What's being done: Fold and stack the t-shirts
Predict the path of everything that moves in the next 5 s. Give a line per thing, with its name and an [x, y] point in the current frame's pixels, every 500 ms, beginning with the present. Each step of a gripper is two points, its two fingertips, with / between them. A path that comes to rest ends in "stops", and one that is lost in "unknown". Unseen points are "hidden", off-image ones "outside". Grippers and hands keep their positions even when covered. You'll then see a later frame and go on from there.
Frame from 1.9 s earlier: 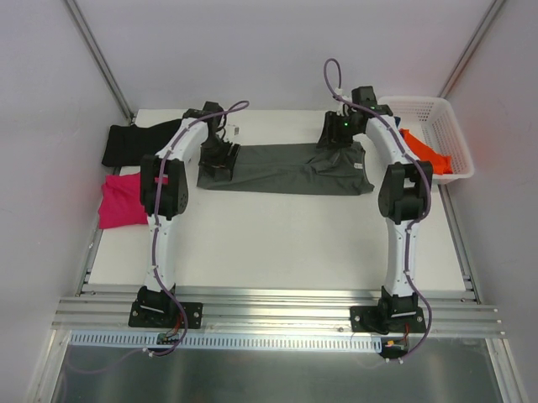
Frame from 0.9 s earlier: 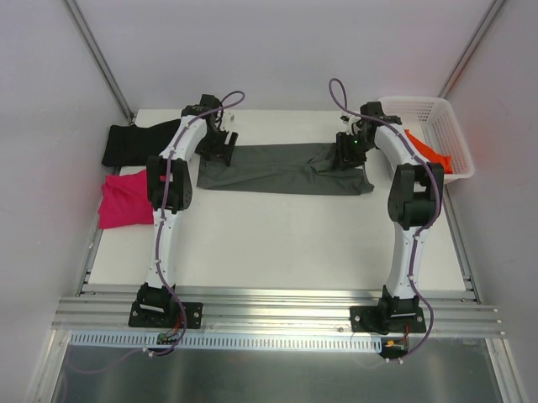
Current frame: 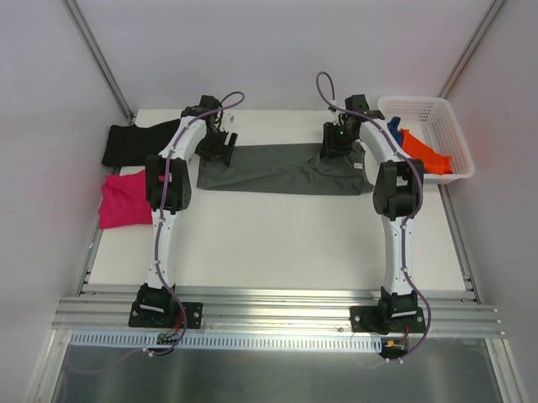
dark gray t-shirt: [285, 169] [284, 169] [284, 170] [284, 170] [284, 170] [284, 171] [280, 175] [276, 175] [276, 175] [275, 176] [271, 178]
robot's left gripper: [210, 161]/[228, 166] [209, 163]/[227, 168] [201, 153]/[225, 159] [196, 152]/[221, 157] [201, 173]/[224, 177] [206, 186]/[228, 189] [200, 211]/[222, 214] [203, 227]/[225, 234] [210, 172]/[232, 178] [207, 176]/[228, 181] [198, 199]/[219, 203]
robot's right gripper: [321, 157]/[329, 158] [305, 158]/[314, 158] [317, 152]/[328, 152] [327, 147]/[339, 148] [334, 158]/[345, 162] [330, 164]/[340, 169] [328, 159]/[338, 164] [320, 147]/[330, 153] [321, 138]/[332, 144] [314, 163]/[326, 169] [317, 166]/[328, 173]

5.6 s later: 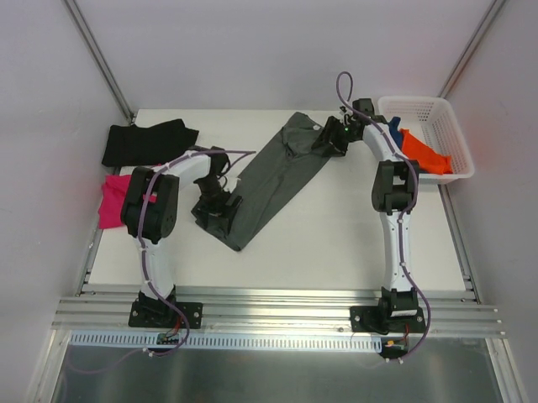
dark gray t-shirt: [265, 181] [272, 186] [272, 186] [272, 186] [271, 186] [274, 188] stops
robot's left gripper: [207, 227]/[228, 233] [219, 220]/[240, 231] [211, 204]/[232, 212] [206, 219]/[227, 226] [209, 237]/[230, 246] [222, 252]/[240, 266] [224, 251]/[241, 270] [242, 195]/[259, 213] [249, 209]/[266, 224] [247, 222]/[265, 234] [253, 232]/[270, 243]
robot's right gripper: [313, 148]/[323, 155] [313, 146]/[323, 153] [327, 137]/[338, 144] [322, 150]/[332, 157] [310, 143]/[320, 150] [306, 141]/[317, 148] [306, 140]/[317, 147] [316, 137]/[329, 144] [292, 152]/[304, 158] [290, 148]/[302, 155] [290, 146]/[301, 153]

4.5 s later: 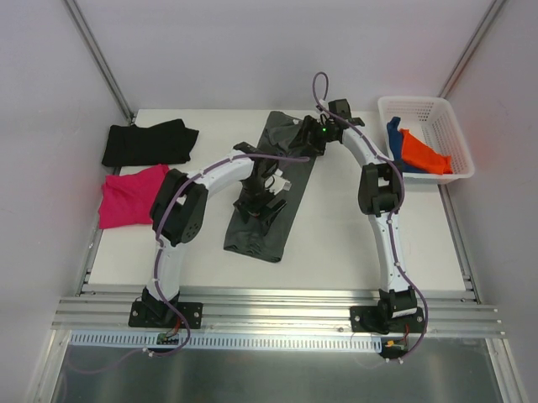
dark gray t-shirt: [273, 186] [276, 187] [282, 188] [286, 189] stops
robot's left gripper: [247, 223]/[265, 235] [254, 233]/[272, 244] [270, 239]/[287, 251] [276, 239]/[293, 251] [278, 238]/[296, 250] [249, 196]/[267, 216] [236, 213]/[258, 216] [245, 240]/[265, 235] [248, 248]/[263, 243] [251, 254]/[263, 249] [259, 254]/[266, 251]
robot's right gripper: [290, 148]/[301, 155] [290, 146]/[301, 153] [293, 145]/[304, 152] [293, 145]/[304, 152] [293, 146]/[305, 152] [328, 145]/[342, 151] [325, 225]/[339, 233] [320, 237]/[332, 248] [315, 240]/[326, 251] [307, 254]/[317, 262] [308, 253]/[313, 257]

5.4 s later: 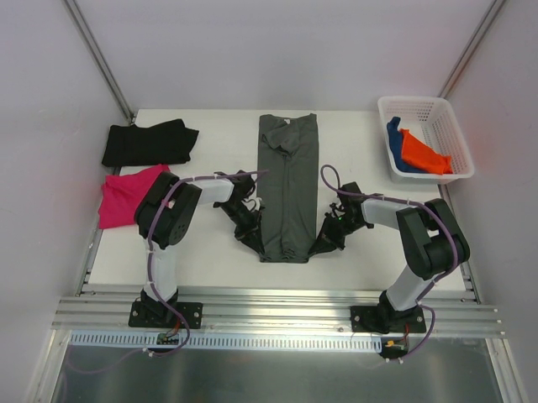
dark gray t-shirt: [288, 188] [288, 181] [288, 172] [288, 165] [288, 163] [288, 161] stops
robot's left gripper: [264, 253]/[265, 253] [258, 245]/[259, 245] [257, 217]/[257, 217] [261, 203]/[261, 203] [258, 186]/[259, 186] [262, 171]/[262, 171] [252, 164]/[265, 166] [240, 157]/[265, 161] [235, 148]/[262, 153] [231, 151]/[258, 156] [245, 166]/[266, 168]
robot's right gripper: [309, 253]/[309, 253] [308, 230]/[308, 230] [313, 220]/[313, 220] [311, 193]/[311, 193] [311, 182]/[311, 182] [310, 167]/[310, 167] [310, 165]/[315, 168] [307, 160]/[322, 166] [286, 171]/[300, 177] [284, 167]/[298, 172] [286, 148]/[301, 152]

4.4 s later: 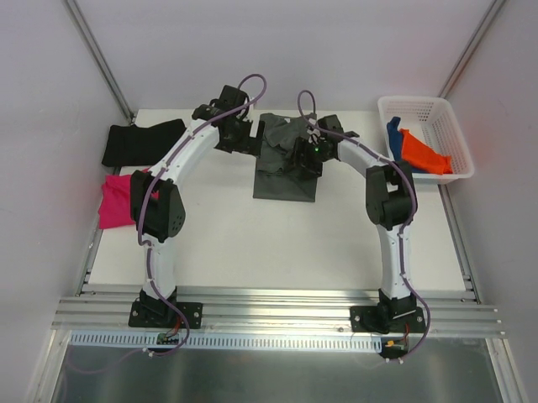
robot's left gripper: [232, 151]/[258, 156] [235, 160]/[260, 164] [265, 182]/[284, 182] [270, 179]/[289, 179] [271, 171]/[291, 173] [270, 168]/[289, 169] [258, 160]/[278, 159] [260, 168]/[279, 165] [259, 171]/[278, 167] [266, 176]/[284, 173] [268, 177]/[286, 173]
robot's right gripper: [285, 173]/[299, 178] [284, 153]/[299, 157] [304, 139]/[320, 144] [302, 169]/[317, 174] [297, 183]/[312, 187] [292, 183]/[307, 186] [280, 184]/[295, 187] [277, 198]/[292, 198] [286, 193]/[301, 195] stops

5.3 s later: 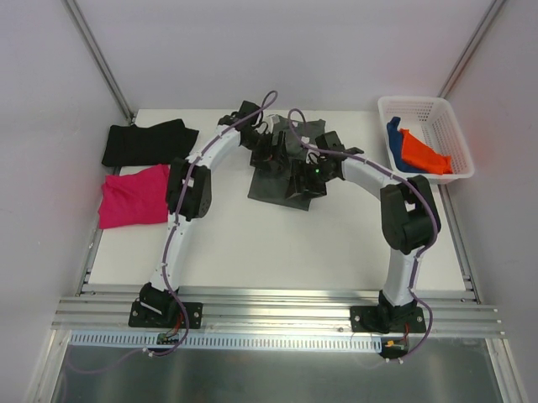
robot's left gripper: [272, 170]/[290, 167] [267, 148]/[284, 147] [265, 173]/[282, 170] [260, 174]/[279, 170] [259, 184]/[277, 181] [261, 178]/[279, 174] [263, 179]/[276, 177] [263, 183]/[274, 181] [266, 179]/[267, 178] [265, 153]/[273, 152] [258, 164]/[270, 163]
robot's right gripper: [286, 197]/[302, 199] [288, 201]/[304, 201] [301, 168]/[319, 166] [300, 180]/[317, 179] [299, 179]/[316, 178] [301, 178]/[318, 178] [301, 178]/[318, 178] [300, 178]/[317, 179] [301, 178]/[318, 178] [302, 178]/[319, 179] [304, 189]/[321, 190]

